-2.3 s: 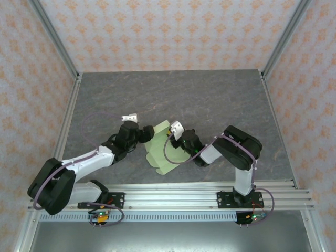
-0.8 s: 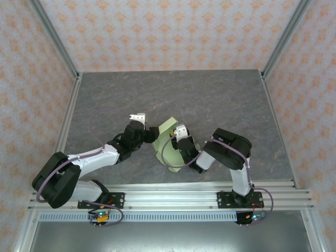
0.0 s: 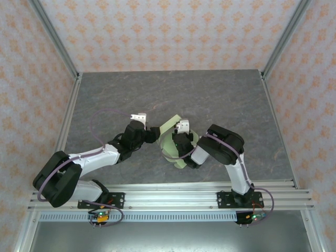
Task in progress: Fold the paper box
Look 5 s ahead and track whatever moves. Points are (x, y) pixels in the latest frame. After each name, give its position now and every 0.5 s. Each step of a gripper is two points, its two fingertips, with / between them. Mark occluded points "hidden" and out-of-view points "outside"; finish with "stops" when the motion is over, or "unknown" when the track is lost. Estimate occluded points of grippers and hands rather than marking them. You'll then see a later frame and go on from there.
light green paper box: (178, 141) (181, 141) (181, 141) (179, 139) (178, 137) (176, 134) (174, 134) (173, 134) (172, 134) (171, 133) (169, 132)
robot's right gripper: (179, 123)/(184, 123) (179, 129)/(187, 127) (170, 142)/(177, 136) (157, 140)/(162, 135) (152, 138)/(156, 133) (152, 137)/(153, 135) (151, 142)/(153, 137) (153, 145)/(156, 139) (152, 141)/(154, 137) (149, 141)/(150, 140) (150, 146)/(151, 141)

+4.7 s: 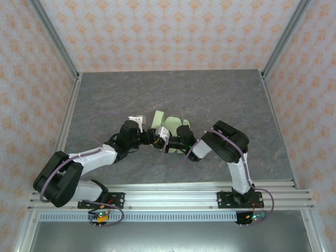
light green paper box: (170, 132) (168, 131) (165, 130) (164, 131) (162, 132) (162, 132) (162, 132) (165, 133) (166, 132) (168, 131) (171, 131)
robot's left gripper: (149, 133)/(158, 132) (149, 133)/(158, 133) (145, 132)/(154, 131) (141, 134)/(153, 131) (136, 132)/(151, 129) (133, 129)/(149, 126) (135, 138)/(145, 136) (138, 137)/(147, 135) (137, 139)/(147, 135) (103, 125)/(117, 114) (116, 143)/(128, 133)
robot's right gripper: (149, 142)/(150, 140) (150, 147)/(152, 141) (149, 145)/(150, 142) (147, 146)/(149, 140) (152, 147)/(154, 140) (153, 150)/(155, 143) (148, 146)/(149, 142) (145, 144)/(146, 140) (146, 143)/(146, 142) (156, 151)/(156, 150) (181, 155)/(178, 149)

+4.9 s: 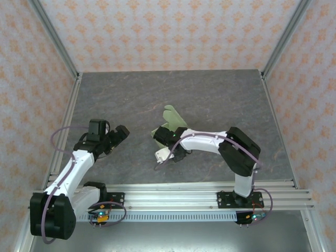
light green paper box: (171, 130) (171, 132) (171, 134) (170, 135) (166, 134) (161, 133) (160, 133) (160, 132) (160, 125) (161, 120) (162, 119)
robot's left gripper: (114, 144)/(126, 133) (127, 133)/(140, 126) (145, 132)/(156, 130) (150, 137)/(157, 136) (153, 150)/(162, 148) (139, 141)/(149, 138) (135, 143)/(145, 141) (138, 142)/(146, 141) (144, 136)/(149, 136) (145, 134)/(150, 134) (147, 134)/(151, 134)
robot's right gripper: (178, 155)/(175, 150) (172, 154)/(172, 146) (185, 146)/(191, 150) (178, 147)/(183, 151) (180, 133)/(186, 134) (173, 131)/(180, 131) (180, 139)/(186, 139) (176, 131)/(181, 130) (173, 127)/(178, 126) (173, 126)/(178, 124) (173, 124)/(178, 122)

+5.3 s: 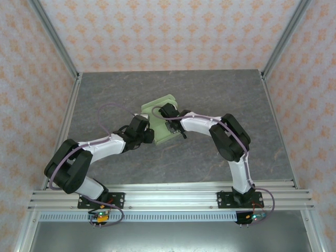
light green paper box: (162, 119) (162, 119) (162, 119) (168, 113) (169, 114) (170, 114) (170, 114) (169, 113) (168, 110) (170, 103) (170, 103)
robot's left gripper: (147, 134)/(152, 134) (148, 134)/(152, 134) (148, 134)/(152, 134) (148, 139)/(152, 139) (145, 134)/(150, 135) (133, 120)/(146, 121) (142, 113)/(156, 116) (145, 102)/(155, 104) (149, 106)/(156, 107) (138, 100)/(150, 101) (140, 99)/(152, 100)
robot's right gripper: (175, 125)/(180, 123) (175, 123)/(180, 121) (175, 122)/(180, 120) (182, 119)/(185, 118) (181, 120)/(187, 119) (184, 119)/(194, 118) (186, 107)/(197, 108) (182, 105)/(187, 105) (181, 108)/(186, 108) (184, 106)/(187, 106) (187, 104)/(191, 104)

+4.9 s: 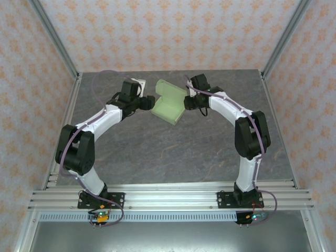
light green paper box: (170, 102) (168, 106) (167, 115) (166, 123) (165, 122) (166, 123) (168, 126) (169, 127) (170, 127) (170, 129) (171, 130)
robot's left gripper: (140, 98)/(152, 100) (140, 103)/(151, 105) (137, 113)/(148, 116) (144, 115)/(149, 117) (148, 114)/(149, 114) (152, 116)/(153, 117) (154, 121)/(155, 121) (155, 122)/(156, 122) (158, 124)/(159, 124) (157, 132)/(158, 132) (156, 132)/(158, 132)
robot's right gripper: (187, 105)/(191, 104) (185, 104)/(186, 104) (187, 113)/(187, 113) (186, 118)/(186, 118) (182, 119)/(182, 119) (181, 117)/(181, 117) (182, 124)/(184, 124) (182, 126)/(184, 126) (182, 127)/(184, 127) (182, 130)/(187, 129) (188, 132)/(198, 130)

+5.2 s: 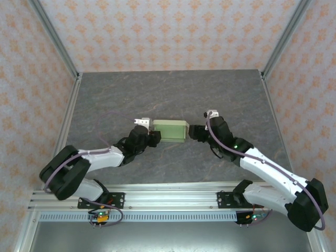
robot's left gripper: (152, 132)/(159, 132) (140, 121)/(156, 120) (141, 126)/(156, 125) (142, 131)/(156, 130) (149, 132)/(157, 131) (158, 131)/(162, 130) (155, 132)/(158, 131) (152, 134)/(159, 132) (150, 125)/(163, 135) (158, 137)/(165, 153) (161, 134)/(164, 146)
robot's right gripper: (192, 127)/(203, 127) (187, 110)/(200, 114) (182, 120)/(194, 120) (186, 129)/(197, 129) (186, 133)/(198, 133) (187, 128)/(197, 134) (182, 125)/(189, 136) (179, 125)/(181, 132) (179, 127)/(181, 134) (179, 130)/(181, 137) (179, 131)/(181, 138)

